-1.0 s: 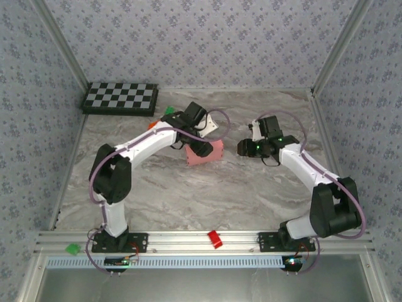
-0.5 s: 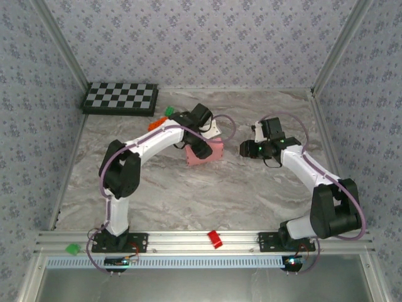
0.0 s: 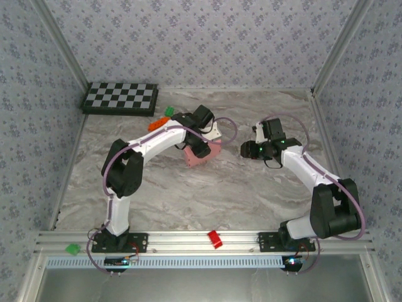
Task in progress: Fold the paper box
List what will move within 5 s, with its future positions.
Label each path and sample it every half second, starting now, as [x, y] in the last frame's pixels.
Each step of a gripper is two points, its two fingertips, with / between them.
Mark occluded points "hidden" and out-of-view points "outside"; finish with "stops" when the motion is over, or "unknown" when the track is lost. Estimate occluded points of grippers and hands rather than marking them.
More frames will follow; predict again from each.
pink paper box: [203, 152] [202, 145] hidden [204, 138] stops
robot's left gripper: [199, 144]/[204, 153] [200, 137]/[204, 145] [200, 129]/[203, 138] [202, 129]/[204, 138] [202, 130]/[206, 142] [203, 132]/[209, 149] [192, 127]/[205, 143] [141, 132]/[162, 137] [106, 147]/[129, 144] [107, 144]/[130, 141] [111, 141]/[133, 139]
robot's right gripper: [243, 151]/[252, 152] [244, 152]/[253, 153] [245, 152]/[254, 153] [246, 152]/[255, 154] [246, 154]/[255, 155] [246, 155]/[255, 156] [250, 154]/[259, 156] [271, 152]/[283, 155] [289, 150]/[300, 155] [284, 141]/[296, 145] [279, 138]/[291, 140]

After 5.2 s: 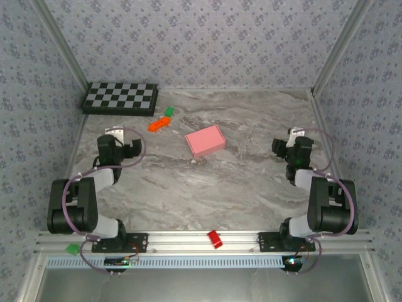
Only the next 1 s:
robot's right gripper: [278, 140]/[290, 141] [271, 144]/[284, 145] [267, 143]/[288, 144]

